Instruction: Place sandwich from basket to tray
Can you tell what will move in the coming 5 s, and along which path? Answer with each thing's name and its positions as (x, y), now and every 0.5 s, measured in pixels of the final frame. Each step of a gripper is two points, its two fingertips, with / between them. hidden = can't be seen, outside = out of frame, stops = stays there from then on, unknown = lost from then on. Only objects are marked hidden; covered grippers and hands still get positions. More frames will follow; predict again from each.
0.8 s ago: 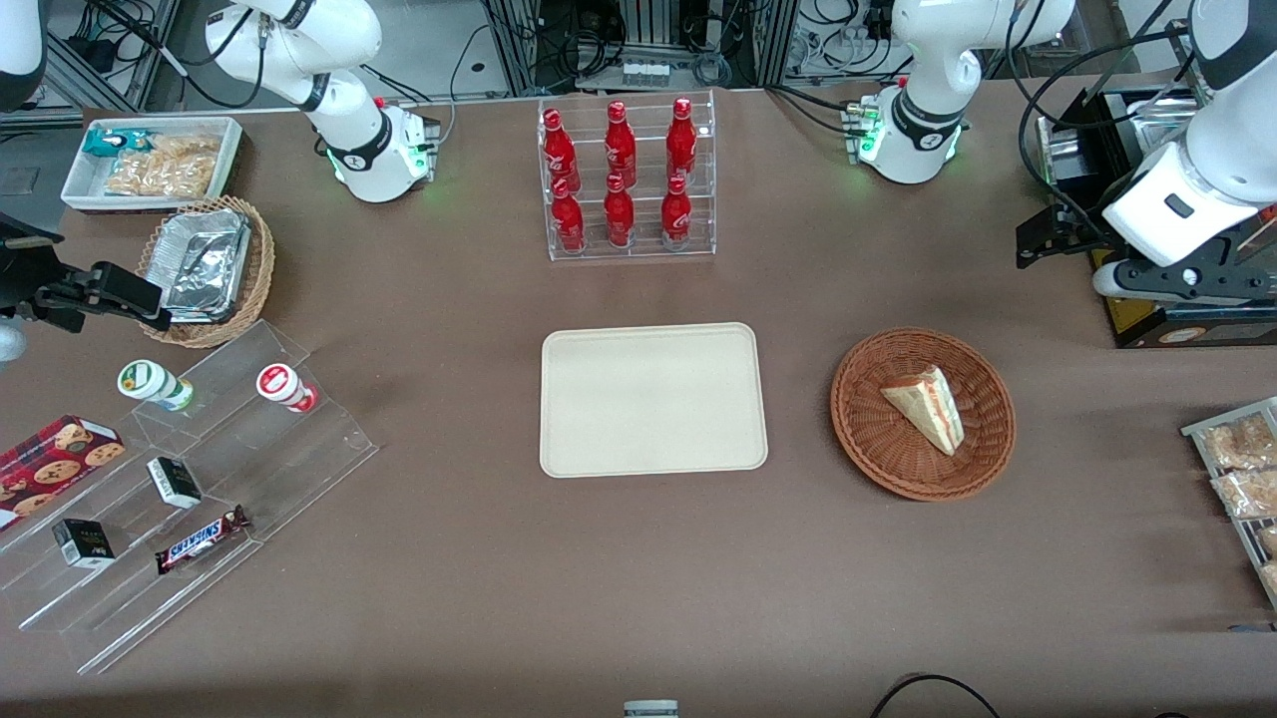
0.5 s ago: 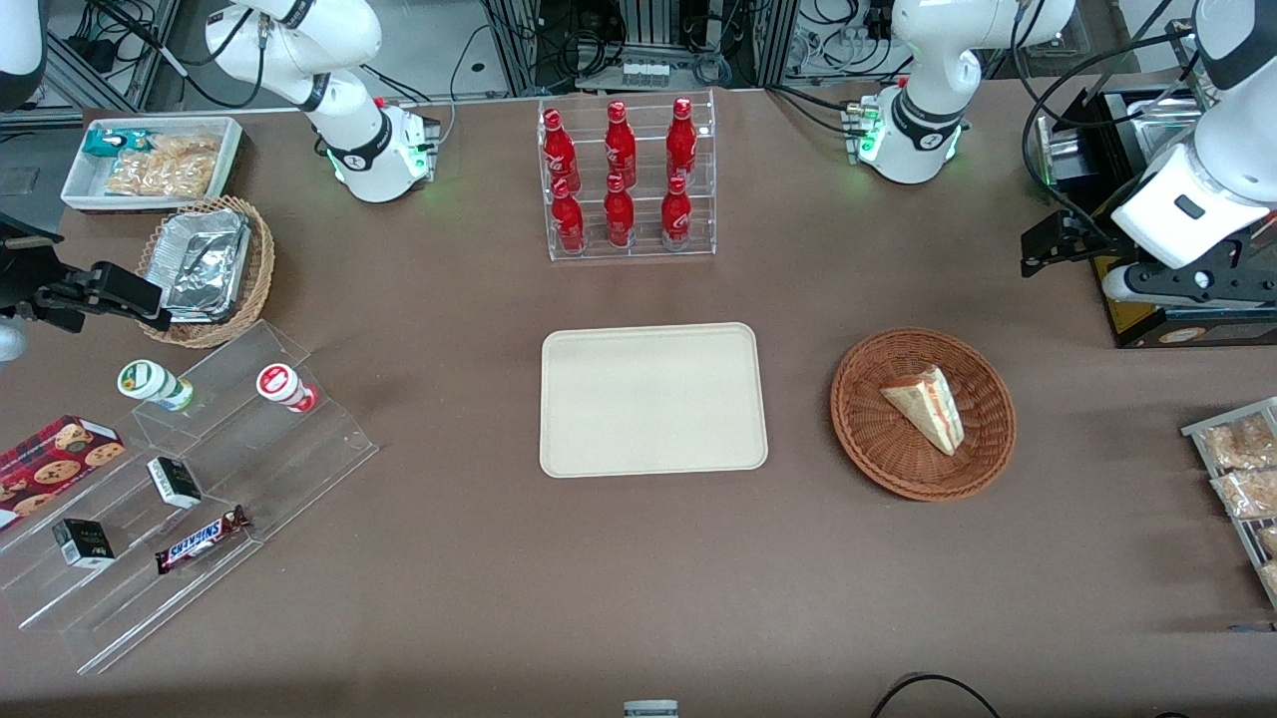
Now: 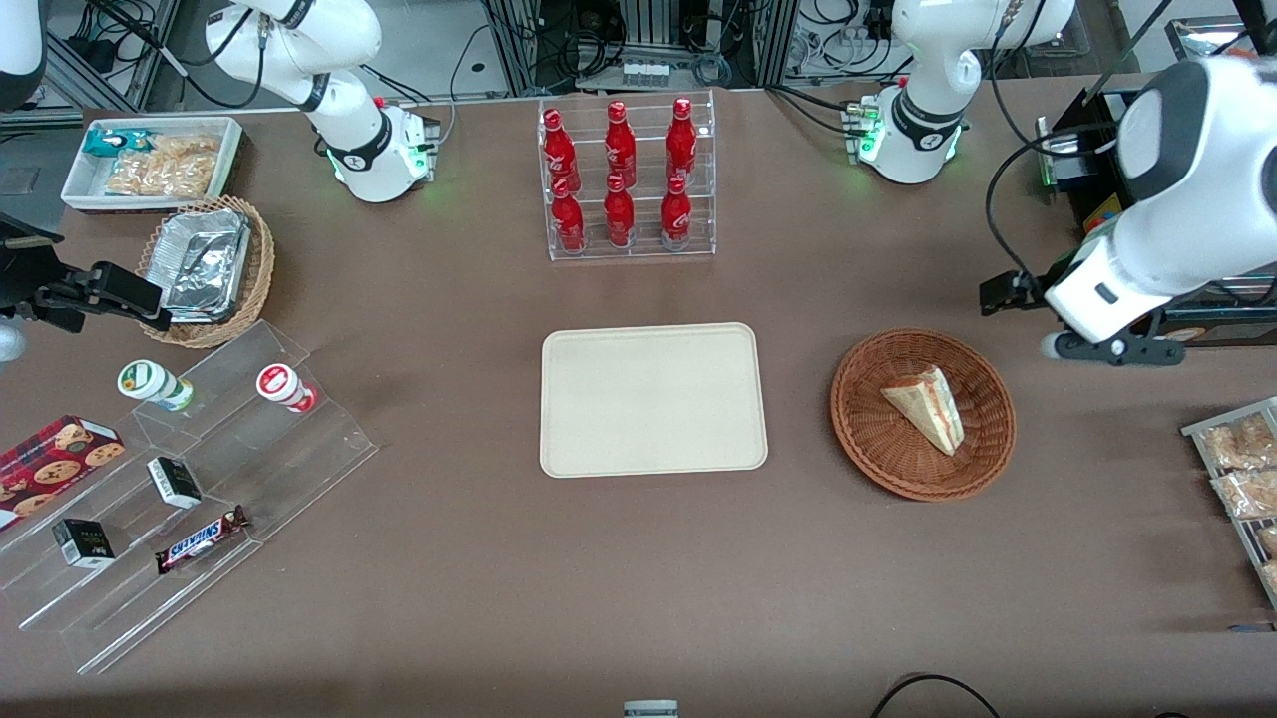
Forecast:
triangular sandwich: (926, 407) (926, 407) (926, 407) (926, 409) (927, 414) (917, 420) (801, 408) (700, 396) (671, 393) (653, 391) (652, 391)
gripper: (986, 310)/(1055, 314) (944, 354)/(1004, 356) (930, 387)/(972, 356) (920, 401)/(952, 364) (917, 405)/(934, 379) (915, 404)/(924, 399) (795, 378)/(803, 376) (694, 373)/(703, 372) (657, 371)/(665, 369) (644, 375)/(662, 370) (626, 386)/(679, 371)

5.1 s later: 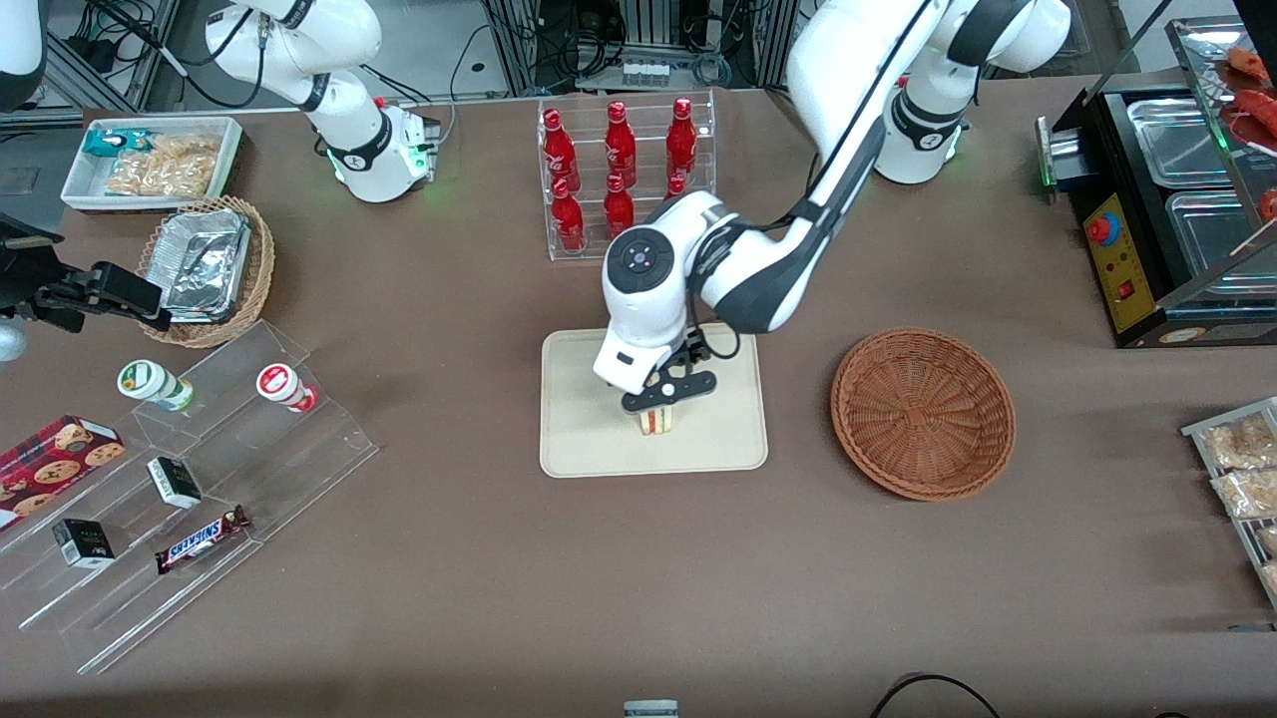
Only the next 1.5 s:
gripper: (631, 384)/(686, 369) (703, 396)/(761, 372) (823, 387)/(887, 370) (949, 308)/(1023, 307)

